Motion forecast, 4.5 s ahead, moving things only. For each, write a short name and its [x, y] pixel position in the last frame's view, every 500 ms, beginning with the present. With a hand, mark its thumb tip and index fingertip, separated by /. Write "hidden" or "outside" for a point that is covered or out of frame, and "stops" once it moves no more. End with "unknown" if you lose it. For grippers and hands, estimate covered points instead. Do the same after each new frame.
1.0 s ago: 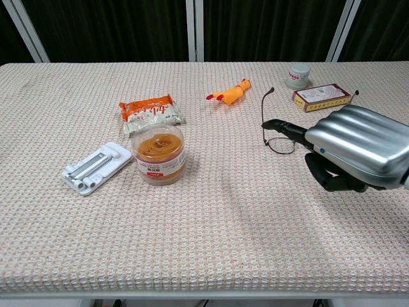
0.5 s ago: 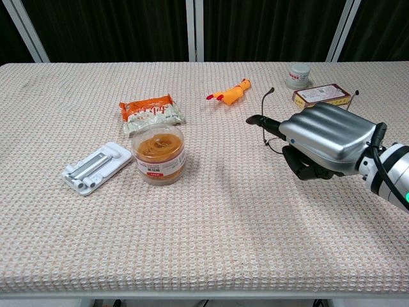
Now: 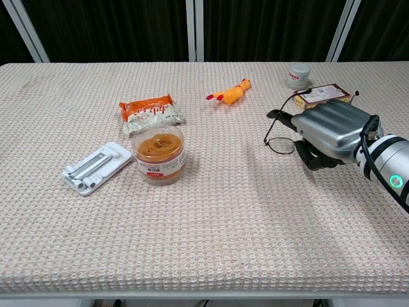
black-framed eyeglasses: [305, 133] [306, 138] [306, 138] [306, 138] [304, 139] [301, 141] stops
silver and black robot hand: [298, 144]/[269, 115] [322, 158]/[296, 130] [304, 116]/[268, 72] [377, 121]/[347, 83] [371, 136]/[343, 102] [329, 150]/[301, 118] [317, 151]/[289, 120] [321, 164]/[293, 132] [356, 129]/[324, 91] outside

